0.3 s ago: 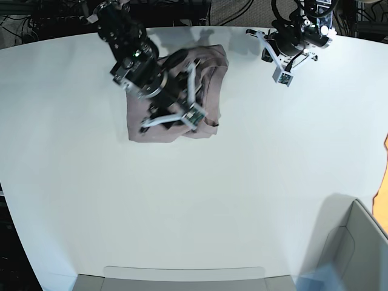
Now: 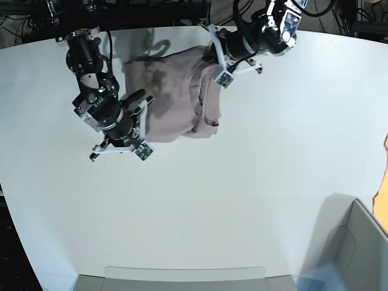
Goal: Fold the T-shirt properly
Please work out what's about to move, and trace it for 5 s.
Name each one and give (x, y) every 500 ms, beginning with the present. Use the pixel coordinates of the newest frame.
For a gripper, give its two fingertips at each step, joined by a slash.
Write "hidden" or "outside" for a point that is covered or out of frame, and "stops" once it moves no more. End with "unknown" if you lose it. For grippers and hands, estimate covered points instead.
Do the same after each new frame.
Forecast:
mauve T-shirt: (174, 96) (182, 103) (190, 109) (198, 114) (213, 118) (247, 130) (281, 126) (287, 124) stops
robot's left gripper: (207, 55)/(207, 54) (185, 57)/(184, 57) (242, 118)/(241, 117) (181, 105)/(180, 105) (223, 92)/(223, 92) (268, 101)/(268, 101) (312, 122)/(312, 122) (314, 84)/(314, 84) (327, 30)/(326, 30) outside outside
robot's right gripper: (138, 145)/(138, 146) (125, 132)/(125, 133) (157, 77)/(157, 77) (88, 116)/(88, 116) (90, 104)/(90, 105) (90, 103)/(90, 103) (98, 103)/(98, 103) (105, 77)/(104, 77) (90, 35)/(90, 35) (84, 12)/(84, 12) outside

